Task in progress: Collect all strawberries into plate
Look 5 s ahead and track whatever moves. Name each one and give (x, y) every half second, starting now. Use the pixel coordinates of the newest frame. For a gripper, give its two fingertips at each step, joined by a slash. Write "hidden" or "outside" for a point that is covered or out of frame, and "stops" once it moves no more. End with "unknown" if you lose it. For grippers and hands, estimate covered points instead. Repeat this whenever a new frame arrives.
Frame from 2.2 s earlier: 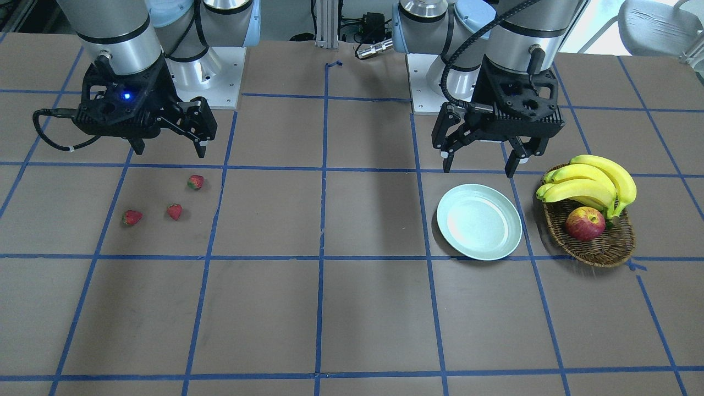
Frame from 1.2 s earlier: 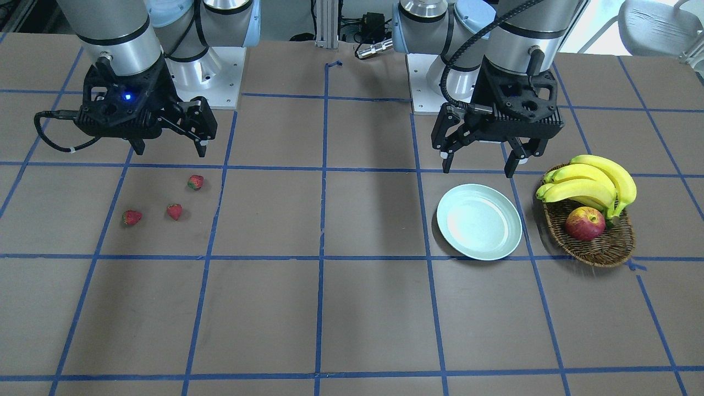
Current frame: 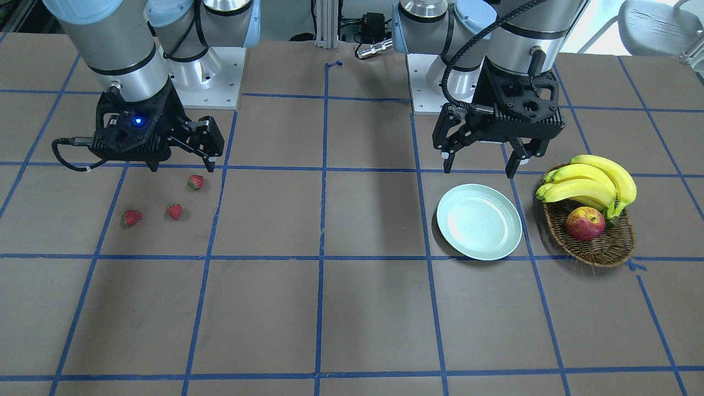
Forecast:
red strawberry: (132, 218) (132, 218) (132, 218) (132, 218) (132, 223) (132, 227) (174, 226) (257, 219) (330, 220) (347, 220) (345, 218)
robot's right gripper: (206, 171)/(154, 169) (156, 185)/(111, 181) (152, 204)/(112, 201) (151, 216)/(115, 214) (144, 220)/(119, 219) (131, 224)/(116, 223) (180, 232)/(165, 230) (279, 220)/(265, 215) (348, 217)/(335, 211) (354, 221)/(323, 210) (276, 216)/(240, 202)

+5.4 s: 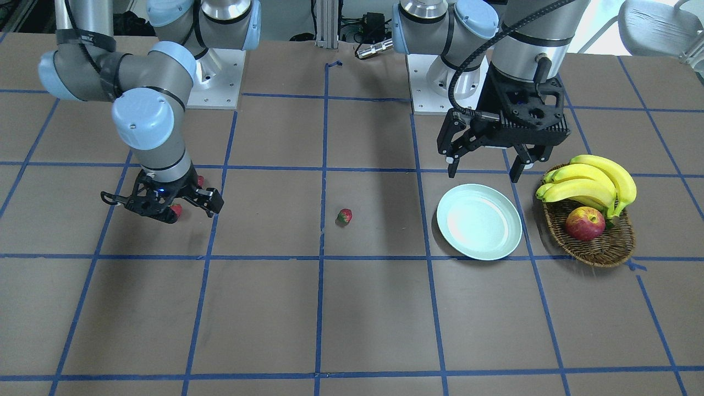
red strawberry: (174, 211) (174, 211) (174, 211) (170, 214) (166, 217) (207, 220) (246, 221) (285, 225) (326, 229) (340, 231) (346, 232)
robot's left gripper: (510, 179)/(453, 175) (468, 211)/(416, 205) (396, 229)/(352, 223) (369, 224)/(330, 220) (365, 220)/(330, 217) (358, 217)/(332, 214) (352, 217)/(339, 215) (386, 235)/(373, 233) (462, 251)/(447, 250) (484, 242)/(470, 241) (483, 226)/(470, 226)
robot's right gripper: (213, 213)/(176, 200) (186, 214)/(150, 205) (187, 215)/(162, 209) (182, 214)/(168, 211) (177, 219)/(163, 216) (216, 220)/(203, 215) (260, 222)/(247, 217) (290, 225)/(278, 219) (335, 229)/(324, 222) (352, 236)/(333, 224) (334, 236)/(300, 221)

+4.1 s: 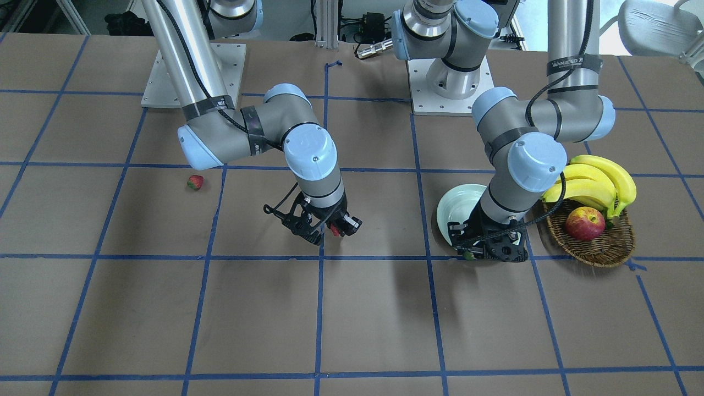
red strawberry: (336, 230) (342, 231) (347, 232) hidden hidden hidden hidden hidden (351, 232) hidden hidden
red strawberry: (195, 181) (195, 181) (195, 181) hidden hidden hidden hidden hidden (197, 184) (208, 188) (220, 193)
robot's left gripper: (473, 252)/(459, 251) (483, 238)/(469, 237) (483, 225)/(469, 224) (490, 233)/(456, 229) (436, 244)/(399, 240) (381, 240)/(345, 244) (369, 237)/(332, 242) (371, 234)/(335, 236) (366, 232)/(341, 234) (359, 232)/(347, 233) (375, 240)/(362, 240)
robot's right gripper: (342, 231)/(331, 224) (353, 236)/(330, 224) (320, 233)/(285, 219) (253, 216)/(213, 208) (227, 202)/(187, 201) (218, 193)/(181, 192) (211, 187)/(179, 185) (206, 184)/(189, 183) (201, 185)/(187, 184) (200, 191)/(187, 189) (226, 196)/(213, 192)

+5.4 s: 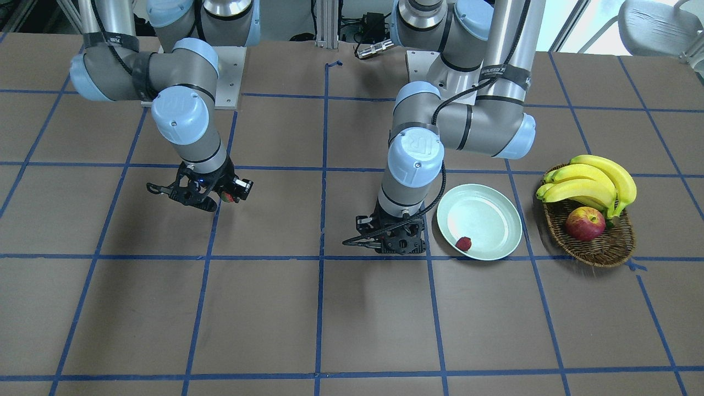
red strawberry: (228, 196) (285, 209) (343, 222) (355, 225) (356, 225) (356, 225) (356, 225) (356, 225) hidden hidden hidden
robot's left gripper: (408, 240)/(395, 239) (469, 230)/(456, 229) (491, 220)/(479, 218) (498, 226)/(482, 225) (503, 224)/(463, 221) (435, 217)/(396, 218) (381, 216)/(344, 217) (368, 217)/(332, 223) (368, 216)/(334, 226) (367, 210)/(344, 235) (369, 205)/(359, 237)
robot's right gripper: (253, 200)/(241, 196) (306, 208)/(295, 202) (356, 225)/(345, 218) (365, 231)/(345, 220) (322, 222)/(287, 210) (233, 190)/(187, 183) (203, 152)/(146, 145) (201, 145)/(140, 143) (204, 142)/(144, 142) (205, 134)/(145, 133) (205, 133)/(145, 133)

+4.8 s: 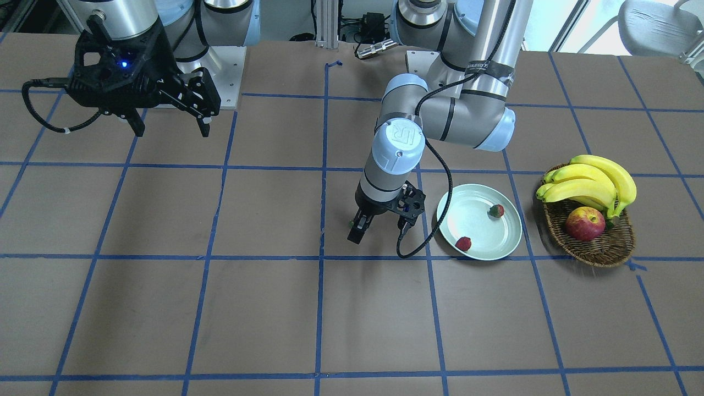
robot's left gripper: (369, 207)/(354, 237) (365, 204)/(361, 237) (357, 204)/(356, 236) (356, 212)/(355, 234) (355, 219)/(354, 231) (357, 220)/(356, 232) (399, 220)/(395, 232) (470, 216)/(464, 226) (503, 213)/(496, 222) (490, 216)/(482, 225) (500, 207)/(477, 229)

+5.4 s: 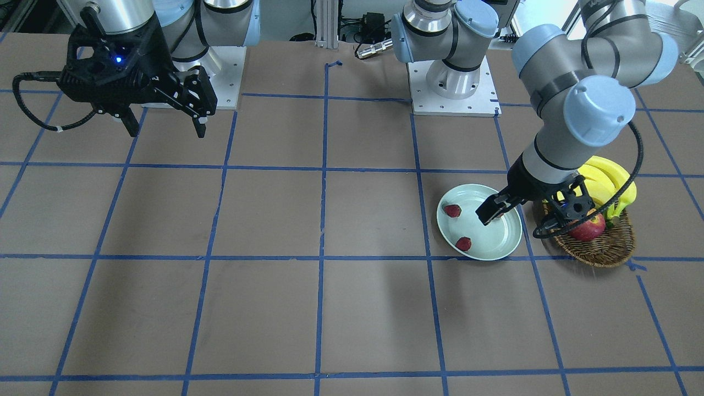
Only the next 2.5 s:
robot's left gripper: (515, 202)/(483, 222) (517, 177)/(471, 189) (520, 169)/(466, 172) (508, 164)/(455, 164) (503, 148)/(450, 147) (499, 144)/(445, 142)

